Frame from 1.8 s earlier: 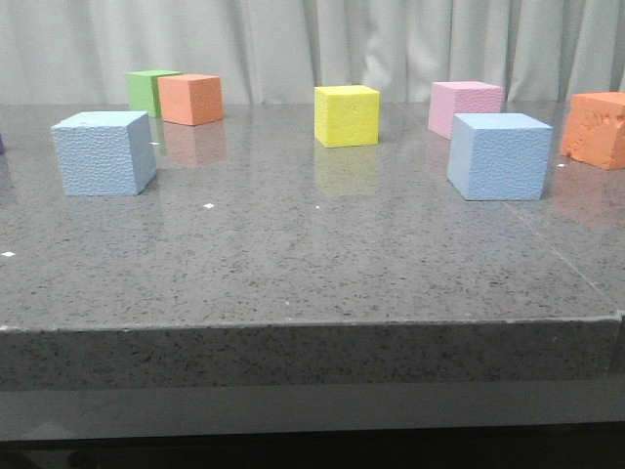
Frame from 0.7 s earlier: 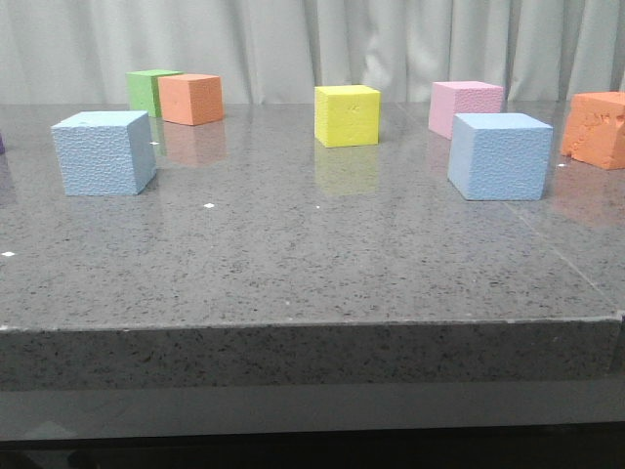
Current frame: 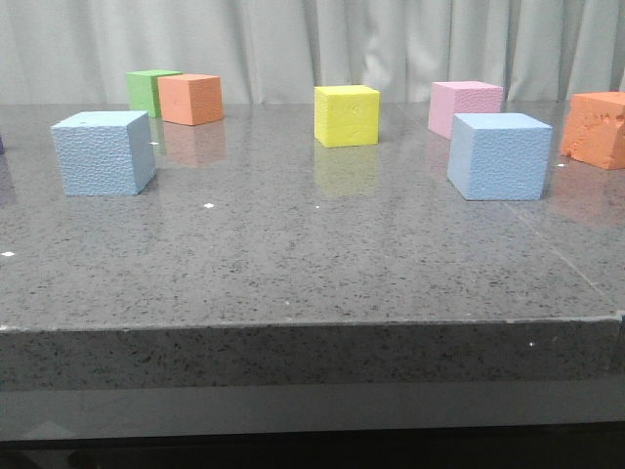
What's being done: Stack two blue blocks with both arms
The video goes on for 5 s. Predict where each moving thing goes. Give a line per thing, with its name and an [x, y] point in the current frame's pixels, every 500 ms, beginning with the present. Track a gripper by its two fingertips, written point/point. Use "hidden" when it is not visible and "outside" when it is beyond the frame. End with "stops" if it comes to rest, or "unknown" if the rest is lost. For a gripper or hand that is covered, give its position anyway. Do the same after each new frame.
light blue foam block: [500, 155] [500, 155] [500, 155] [500, 155] [500, 155] [500, 155] [500, 155] [500, 155] [499, 155] [423, 138] [328, 137]
robot's right gripper: outside outside outside outside outside [604, 12]/outside [485, 37]/[570, 37] [465, 97]/[541, 104] [455, 133]/[520, 139] [440, 98]/[499, 103] [290, 113]/[349, 118]

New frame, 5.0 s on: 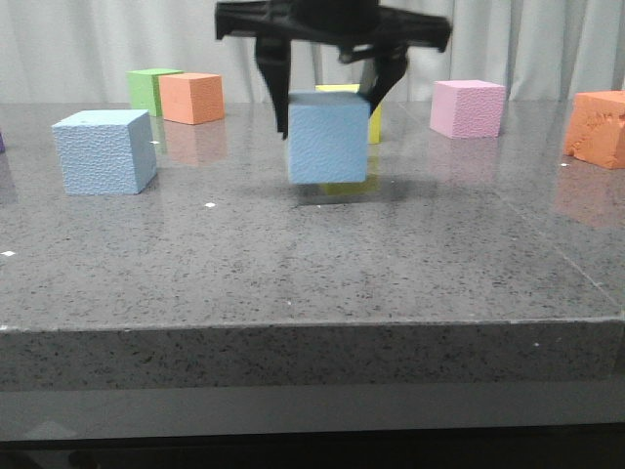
light blue foam block: [328, 137] [316, 159] stops
robot's left gripper: outside outside outside outside outside outside outside outside outside [48, 66]/[119, 63] [72, 133]/[137, 129]
robot's right gripper: [291, 112]/[350, 117] [275, 135]/[339, 140] outside/[353, 1] outside outside outside stops

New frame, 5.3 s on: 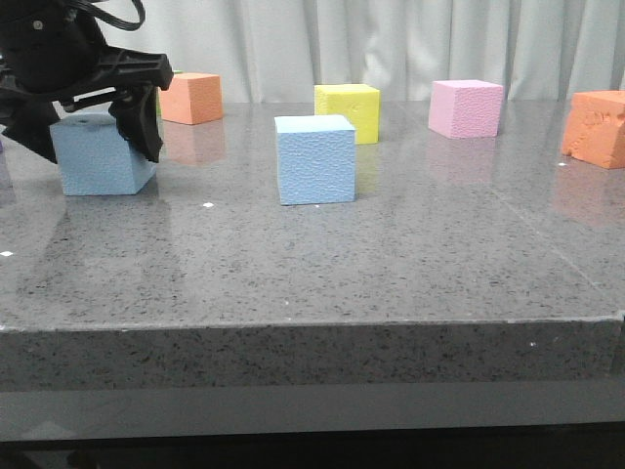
light blue foam block: [104, 152] [163, 94] [318, 12] [321, 66] [318, 84] stops
robot's left gripper: [75, 159]/[136, 156] [146, 76]/[191, 80] outside/[328, 14] [314, 65]/[320, 94] [315, 69]/[322, 101] [312, 59]/[321, 99] outside outside outside outside outside

